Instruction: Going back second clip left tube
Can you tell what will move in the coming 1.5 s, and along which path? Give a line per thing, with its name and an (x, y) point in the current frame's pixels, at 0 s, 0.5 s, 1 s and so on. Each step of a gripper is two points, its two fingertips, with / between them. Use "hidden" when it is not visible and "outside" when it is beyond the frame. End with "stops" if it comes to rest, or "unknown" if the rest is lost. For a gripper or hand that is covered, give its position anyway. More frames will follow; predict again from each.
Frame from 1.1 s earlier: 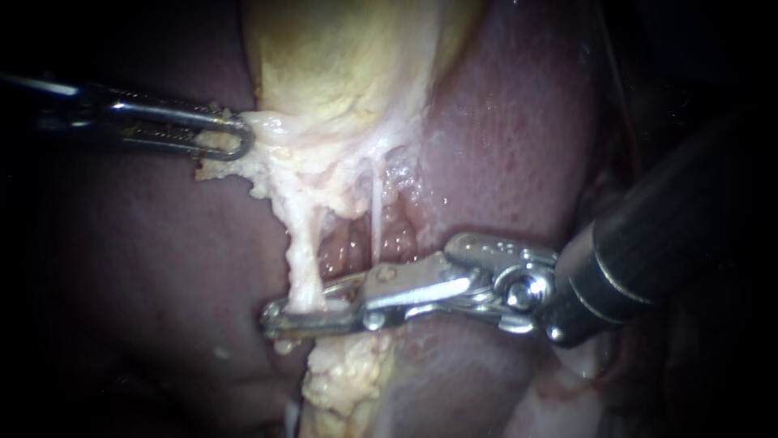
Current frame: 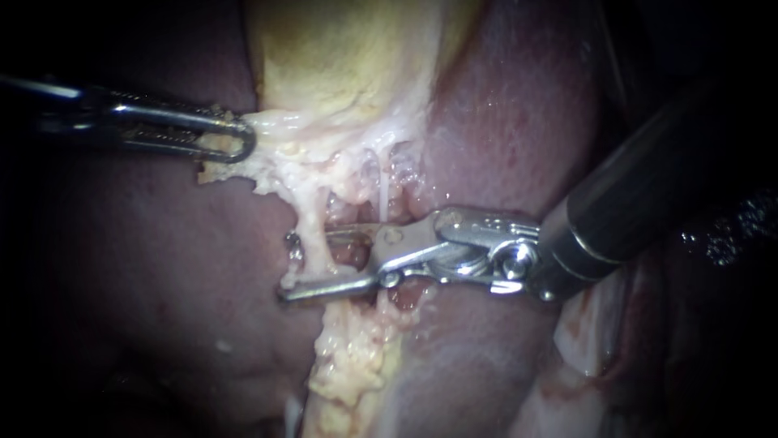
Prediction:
white surgical clip: (319, 280) (321, 283) (323, 283) (337, 287)
left gripper: (254, 145)/(249, 131) (250, 146)/(246, 133) (258, 146)/(253, 133) (308, 162)/(303, 148)
right gripper: (289, 237)/(281, 293) (381, 234)/(382, 307) (444, 214)/(446, 291) (445, 217)/(447, 293)

